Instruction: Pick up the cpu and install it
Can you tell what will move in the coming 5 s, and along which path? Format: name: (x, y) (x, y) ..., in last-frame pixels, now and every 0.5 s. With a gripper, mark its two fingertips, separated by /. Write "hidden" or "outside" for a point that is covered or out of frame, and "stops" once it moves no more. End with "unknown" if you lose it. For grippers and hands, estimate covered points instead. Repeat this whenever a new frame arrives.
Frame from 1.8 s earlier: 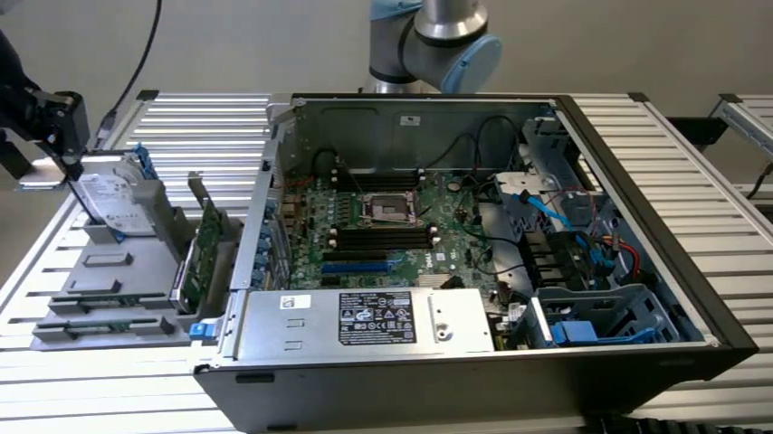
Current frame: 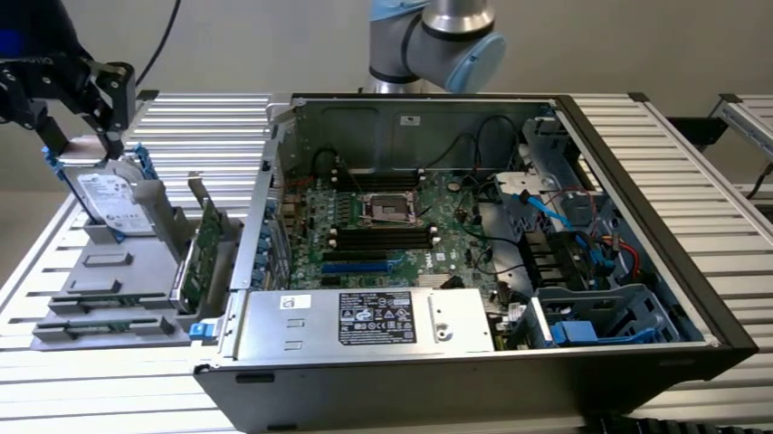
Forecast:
square silver CPU: (83, 149) (98, 147) (113, 144) (127, 142) (143, 142) (159, 142) (176, 141) (192, 140) (209, 139) (223, 130) (240, 124)
gripper: (115, 155)/(67, 154) (129, 153)/(81, 151) (143, 150)/(95, 148) (158, 147)/(110, 146) (173, 146)/(125, 144) (188, 146)/(141, 144) (204, 145)/(157, 144) (221, 145)/(174, 144) (236, 142)/(190, 141) (249, 135)/(204, 133) (263, 128)/(220, 126)

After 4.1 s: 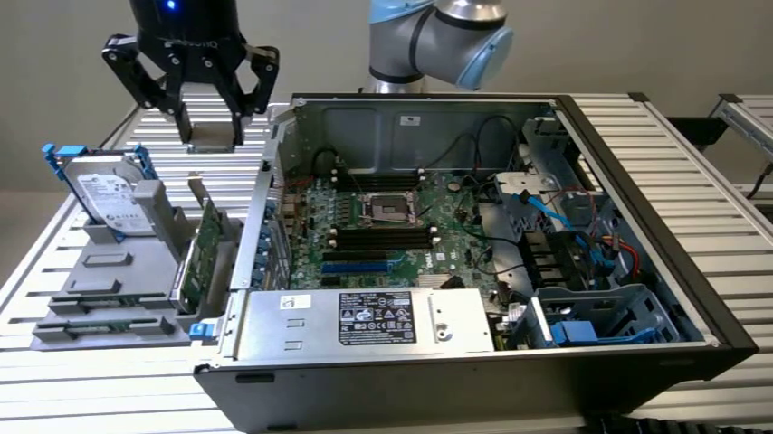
square silver CPU: (211, 136) (226, 128) (244, 123) (263, 119) (284, 118) (306, 117) (326, 115) (343, 114) (360, 112) (372, 111) (377, 111)
gripper: (238, 141)/(193, 139) (252, 133)/(207, 132) (266, 127)/(223, 125) (287, 125)/(245, 123) (307, 124)/(266, 122) (328, 123)/(287, 121) (348, 121)/(308, 120) (366, 119)/(327, 118) (381, 117)/(343, 116) (395, 114)/(357, 115) (400, 112)/(362, 113)

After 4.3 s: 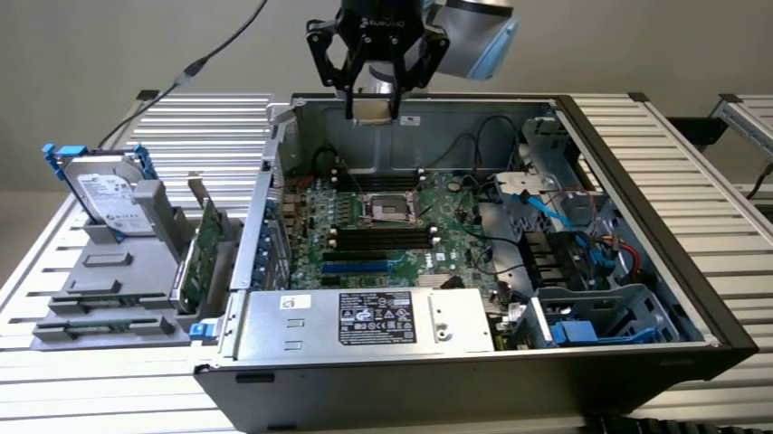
square silver CPU: (371, 111) (375, 111) (379, 110) (383, 110) (387, 110) (390, 112) (391, 115) (392, 118) (394, 121) stops
gripper: (390, 115)/(352, 116) (399, 113)/(361, 114) (401, 111)/(364, 112) (403, 111)/(366, 112) (404, 113)/(368, 114) (407, 116)/(371, 116) (410, 118)/(374, 119) (410, 122)/(376, 122) (410, 125)/(376, 125) (410, 128)/(377, 128) (411, 132)/(377, 131)

